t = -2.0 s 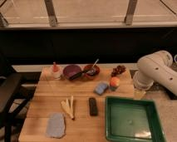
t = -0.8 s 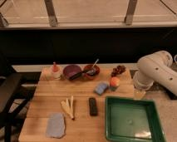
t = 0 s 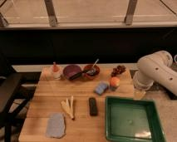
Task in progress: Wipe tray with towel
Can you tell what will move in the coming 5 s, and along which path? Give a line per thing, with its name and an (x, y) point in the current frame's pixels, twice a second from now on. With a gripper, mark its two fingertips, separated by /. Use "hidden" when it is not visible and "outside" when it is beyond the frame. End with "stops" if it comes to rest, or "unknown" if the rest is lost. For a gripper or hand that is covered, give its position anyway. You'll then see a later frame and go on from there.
robot's right gripper: (137, 101)/(132, 84) (133, 97)/(126, 82) (117, 96)/(105, 83) (97, 101)/(84, 90) (96, 101)/(83, 90) (89, 101)/(75, 92) (75, 105)/(59, 99) (69, 113)/(53, 108) (69, 114)/(53, 109) (64, 118)/(47, 114) (64, 124)/(47, 121)

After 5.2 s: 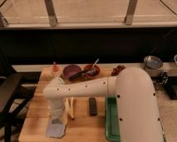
grey-blue towel: (56, 126) (55, 127) (58, 129) (61, 125) (70, 117) (83, 112) (91, 111) (97, 110) (112, 109) (121, 114) (124, 117)
robot's right gripper: (66, 126)/(49, 123) (64, 129)/(54, 127) (60, 127)/(59, 127) (63, 124)/(62, 123) (72, 112)/(71, 111) (93, 107)/(92, 107) (95, 107)/(94, 107) (101, 106)/(100, 105) (119, 106)/(118, 104) (128, 113)/(127, 112) (130, 116)/(130, 115)

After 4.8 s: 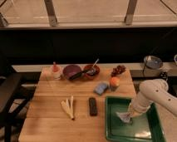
grey-blue towel: (124, 117) (124, 117) (123, 117) (128, 122) (136, 119) (131, 115) (126, 122) (128, 124) (129, 118) (128, 119) (126, 124)
robot's right gripper: (131, 116)/(130, 115) (130, 116)/(130, 115) (129, 116)/(129, 115) (133, 122)/(133, 121) (144, 119)/(144, 118) (136, 114)/(136, 113) (132, 121)/(132, 120) (139, 126)/(139, 124) (139, 115)/(139, 114) (128, 117)/(127, 115) (128, 126)/(127, 125)

